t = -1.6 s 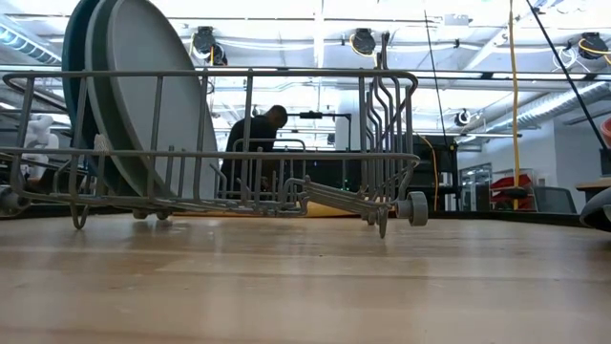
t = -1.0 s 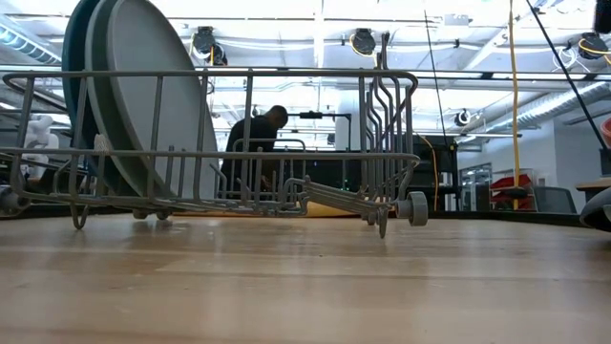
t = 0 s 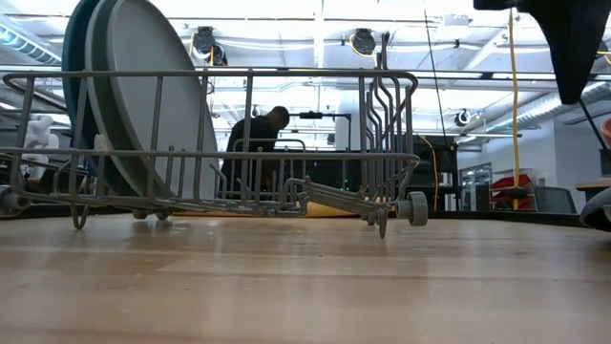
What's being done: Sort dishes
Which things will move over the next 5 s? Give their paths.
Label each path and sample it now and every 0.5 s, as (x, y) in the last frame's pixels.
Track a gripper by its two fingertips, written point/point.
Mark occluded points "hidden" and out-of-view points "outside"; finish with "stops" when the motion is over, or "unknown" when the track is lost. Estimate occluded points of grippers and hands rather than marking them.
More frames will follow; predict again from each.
orange plate: (609, 132) hidden hidden hidden hidden hidden (511, 3) (297, 2) (242, 4) (243, 15) (228, 56)
robot's right gripper: outside/(572, 102) outside/(568, 140) outside outside (493, 45)/(493, 45) (483, 11)/(483, 11) outside outside outside outside (219, 34)/(219, 34)

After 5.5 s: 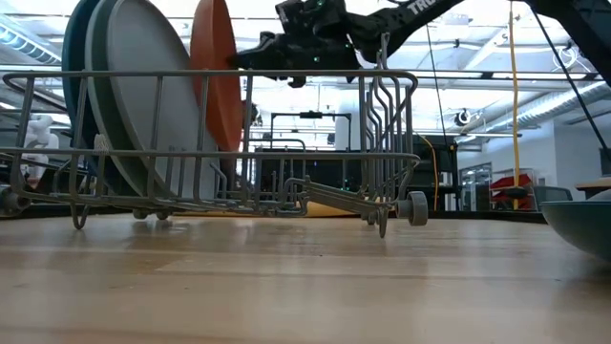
orange plate: (216, 75) (208, 99) (207, 120) (209, 131) stops
robot's left gripper: outside outside outside outside outside outside outside outside outside outside outside/(609, 114)
robot's right gripper: (226, 64)/(226, 64) (216, 86)/(216, 86) (219, 100)/(219, 100) (219, 104)/(219, 103) (219, 112)/(220, 104) (256, 76)/(254, 59) (360, 7)/(354, 8) outside/(457, 13) outside outside outside

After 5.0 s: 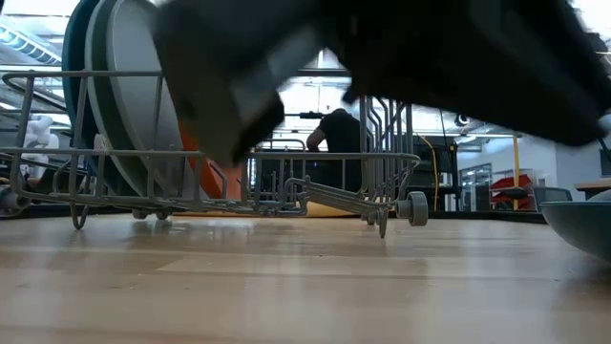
gray shallow bowl: (606, 208) (606, 208) (606, 208) (606, 208) (606, 208) (606, 208) (606, 208) (606, 208) (606, 208) hidden (597, 230)
robot's left gripper: outside/(609, 114) (583, 123)/(568, 150) (585, 112)/(587, 131) outside outside outside outside/(597, 11) outside outside outside outside/(592, 7)

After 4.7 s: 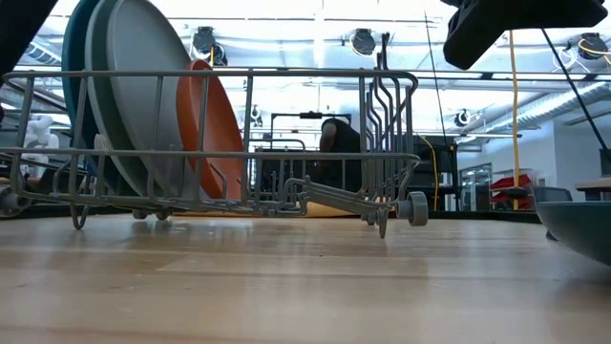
teal bowl: (598, 231) (598, 231) (598, 231) (607, 227) (605, 223) hidden hidden hidden hidden (315, 0) (293, 0)
robot's left gripper: outside (577, 9)/(581, 19) outside outside outside outside outside outside outside outside outside

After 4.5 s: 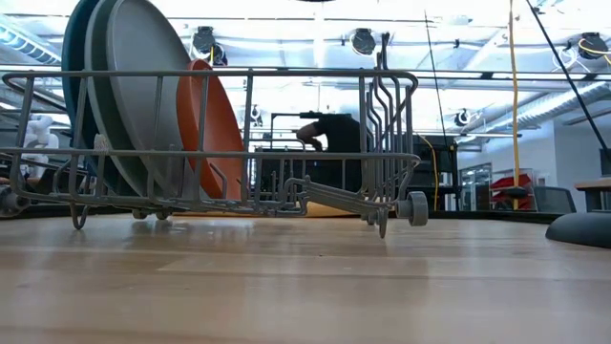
teal bowl: (315, 0) (293, 0) (270, 0) (248, 0) (229, 22) (246, 80) (247, 105) (242, 120) (239, 132) stops
robot's right gripper: outside outside outside outside outside (227, 41)/(230, 42) (224, 90)/(227, 91) (202, 89)/(237, 103) (200, 12)/(247, 37) outside outside

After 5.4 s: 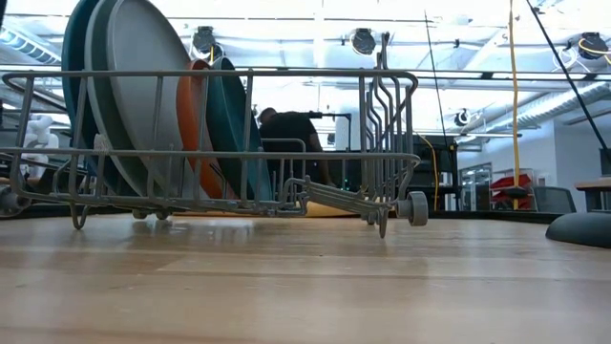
gray shallow bowl: (597, 230) (584, 231) (578, 231) (578, 231) (578, 231) (578, 231) (575, 231) stops

